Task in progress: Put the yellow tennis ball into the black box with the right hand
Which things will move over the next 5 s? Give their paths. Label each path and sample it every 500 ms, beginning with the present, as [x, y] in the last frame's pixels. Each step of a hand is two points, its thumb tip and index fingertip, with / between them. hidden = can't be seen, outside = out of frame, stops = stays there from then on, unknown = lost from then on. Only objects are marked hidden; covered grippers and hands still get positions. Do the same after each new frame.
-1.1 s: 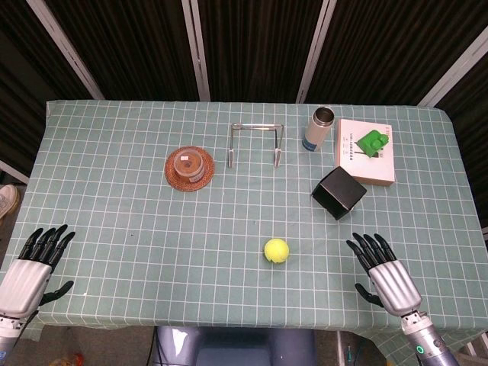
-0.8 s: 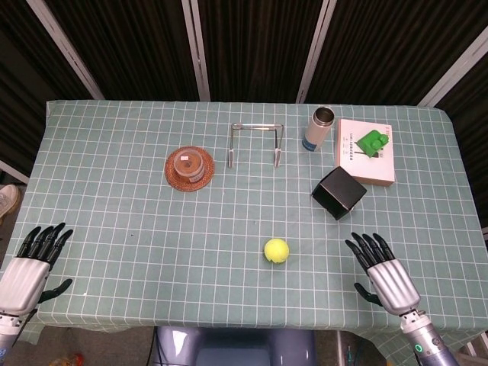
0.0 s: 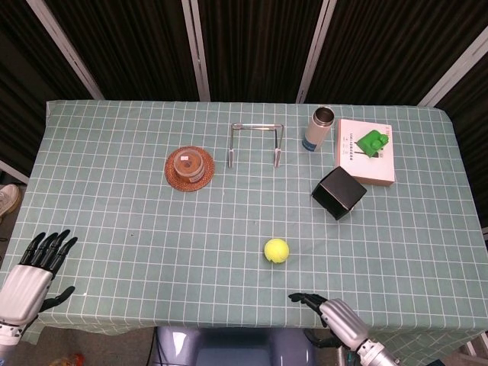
yellow tennis ball: [276, 250] [276, 250] [276, 250] [276, 250] [276, 250] [276, 244] [277, 235] [279, 237] [285, 232] [296, 228] [311, 219]
left robot hand: [74, 287]/[76, 238] [72, 287]/[74, 237] [72, 285]/[74, 236] [73, 284]/[76, 233] [75, 282]/[78, 232] [75, 278]/[78, 229] [75, 276]/[78, 226] [75, 274]/[78, 225] stops
right robot hand: [305, 331]/[291, 300] [280, 322]/[277, 298] [263, 315]/[265, 300] [259, 307]/[259, 290] [261, 298]/[260, 283] [266, 284]/[263, 271] [268, 274]/[264, 264] [264, 269]/[260, 261] [265, 257]/[260, 250] [271, 249]/[267, 244] [284, 244]/[281, 240]

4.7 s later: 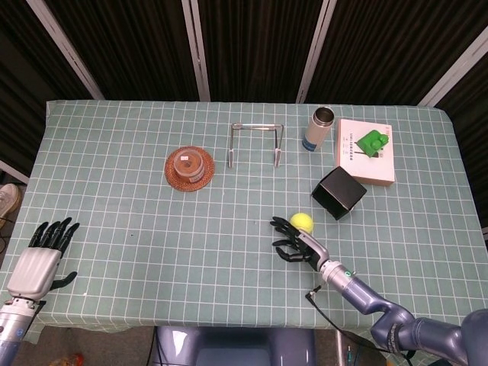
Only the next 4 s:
yellow tennis ball: [301, 224] [317, 215] [326, 212] [329, 210] [331, 200] [334, 193] stops
left robot hand: [76, 272]/[79, 223] [79, 273]/[82, 224] [80, 274]/[84, 225] [79, 274]/[83, 225] [78, 273]/[83, 225] [79, 274]/[84, 226] [80, 275]/[86, 226] [80, 277]/[86, 228] [78, 283]/[82, 233]
right robot hand: [276, 247]/[272, 244] [290, 242]/[287, 238] [296, 240]/[297, 239] [301, 232]/[302, 226] [309, 230]/[312, 220] [317, 229]/[314, 203] [316, 244]/[307, 212] [322, 260]/[309, 225] [352, 265]/[345, 226]

